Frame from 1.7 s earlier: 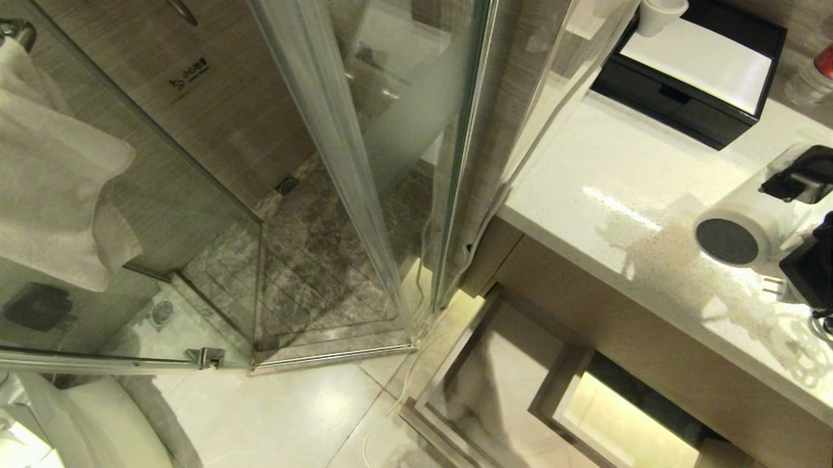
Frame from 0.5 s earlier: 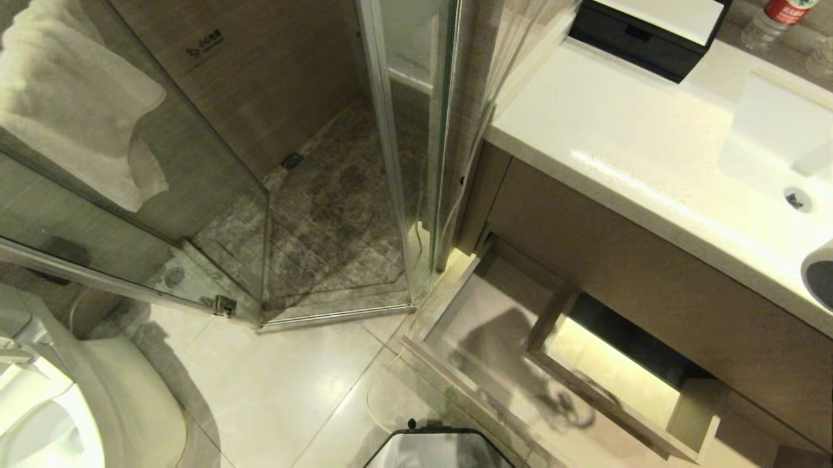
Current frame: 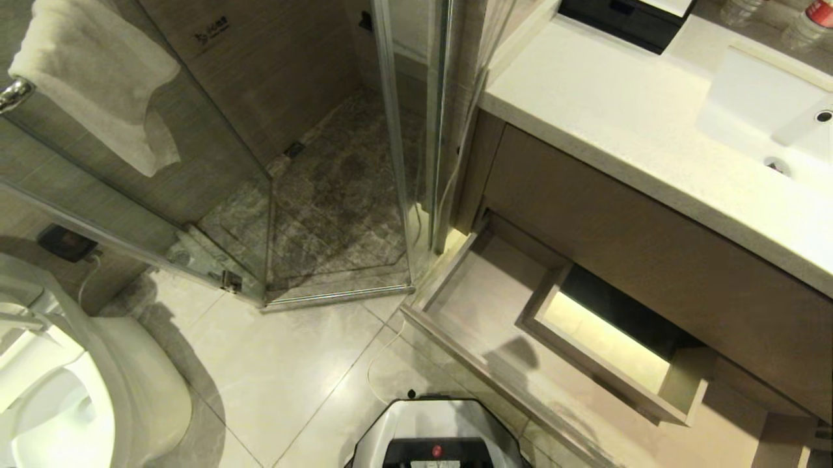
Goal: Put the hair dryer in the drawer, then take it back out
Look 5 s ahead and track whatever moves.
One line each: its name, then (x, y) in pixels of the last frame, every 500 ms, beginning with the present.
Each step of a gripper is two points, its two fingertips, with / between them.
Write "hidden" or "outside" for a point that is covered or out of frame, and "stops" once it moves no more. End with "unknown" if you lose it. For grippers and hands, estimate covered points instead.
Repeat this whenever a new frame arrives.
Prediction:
wooden vanity drawer: (603, 363) (599, 337) (594, 326) (559, 308) (504, 289) (456, 280) (437, 277) (435, 263) (434, 254) (435, 254) (435, 261)
robot's right gripper: outside (498, 120)/outside outside stops

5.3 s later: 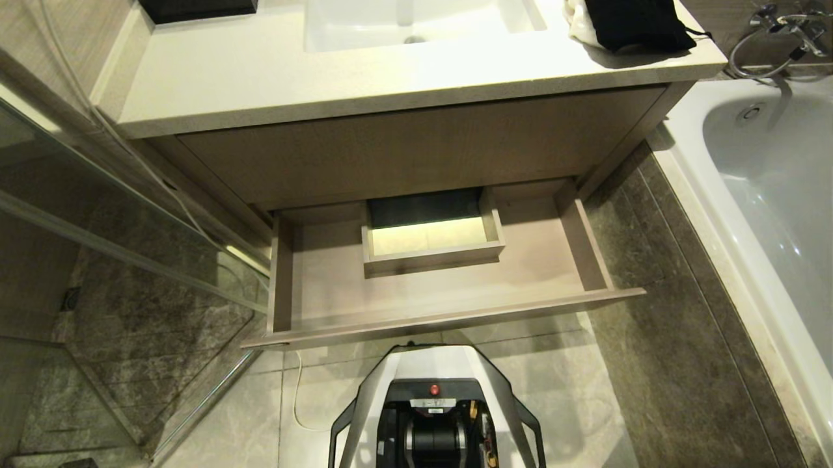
wooden vanity drawer: (436, 269) (437, 292) (437, 309) (438, 319) (438, 318) (440, 315) (440, 312) (441, 309) (443, 305) (445, 302) (445, 309)

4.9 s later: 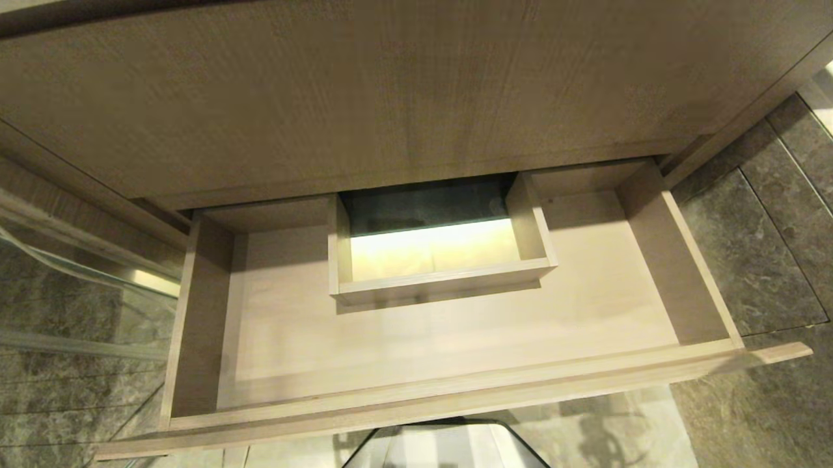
white hair dryer: hidden (772, 259) (678, 237) (649, 252) (619, 251) (607, 250) (607, 250) (606, 247) (603, 239) (595, 218) hidden
wooden vanity drawer: (445, 308) (445, 312) (445, 312) (445, 312) (445, 312) (445, 312) (445, 312) (445, 310) (444, 302) (441, 276) (428, 206)
robot's right gripper: outside (732, 264)/(751, 249) (648, 233)/(663, 225) (622, 254)/(636, 248) (605, 243)/(619, 235) (614, 234)/(646, 218) (700, 273)/(707, 270) (770, 386)/(772, 385) (748, 386)/(750, 385) (717, 313)/(719, 313) (709, 232)/(710, 231)

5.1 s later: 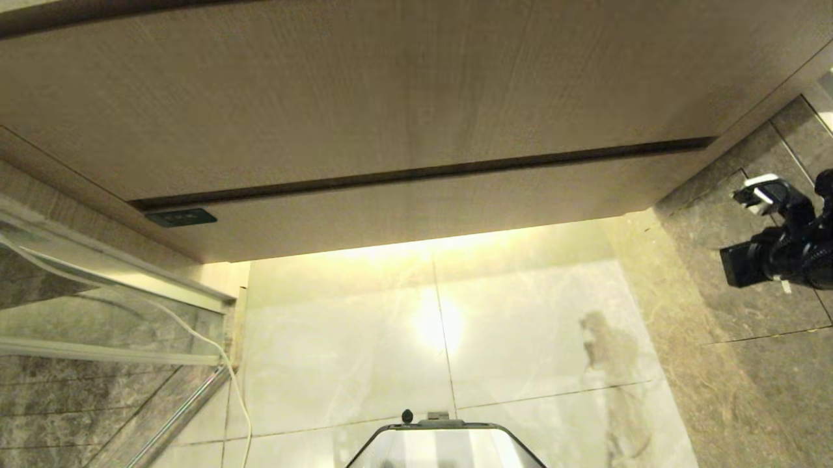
robot's right gripper: (714, 251)/(716, 251) (768, 320)/(770, 319) outside outside stops

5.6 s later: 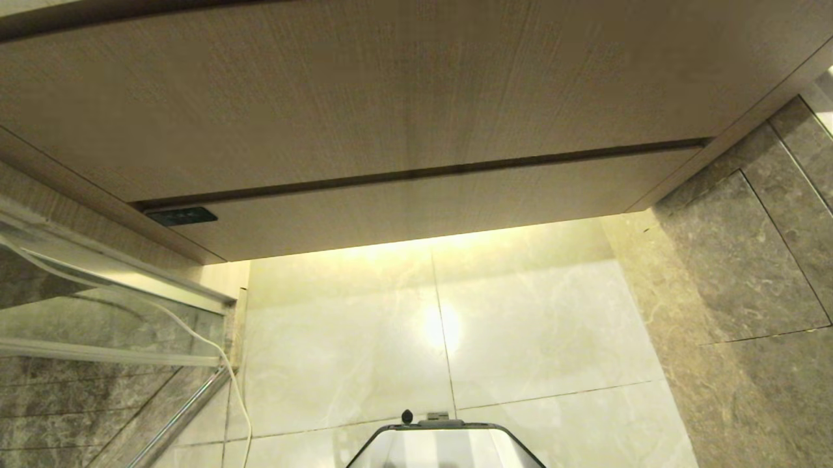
robot's right gripper: outside outside outside (662, 237)/(691, 203) (570, 233)/(592, 179) (538, 215)/(566, 157) (532, 227)/(556, 170) (511, 232)/(529, 175) (500, 223)/(518, 166) (506, 218)/(522, 164) (511, 230)/(524, 178)

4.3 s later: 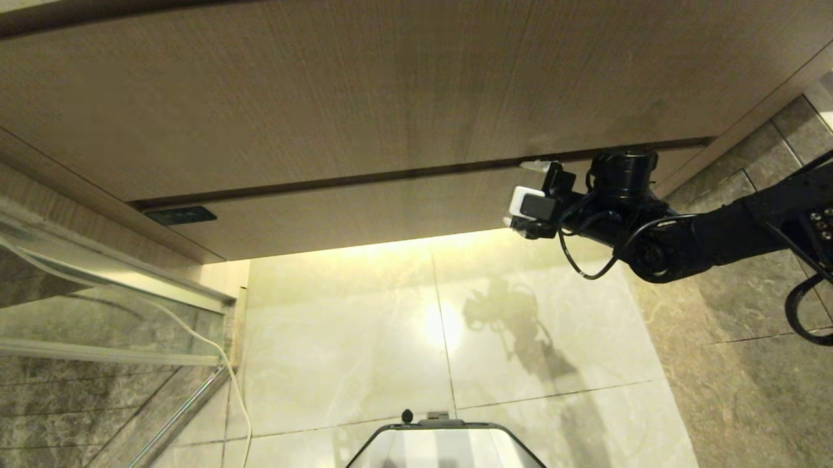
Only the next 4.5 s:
white hair dryer: hidden hidden hidden hidden hidden hidden (585, 189) (583, 186) (586, 195) (592, 206)
wooden vanity drawer: (427, 198) (427, 198) (428, 206) (430, 216) (432, 229) (435, 242) (436, 249) (436, 246) (437, 255) (440, 271)
robot's right gripper: (502, 219)/(519, 163) (509, 222)/(524, 169) (526, 246)/(537, 194) (543, 268)/(553, 217) (553, 277)/(565, 224) (590, 301)/(600, 240) (631, 294)/(655, 237) (709, 299)/(713, 295) (718, 295)/(720, 294) (697, 258)/(699, 257)

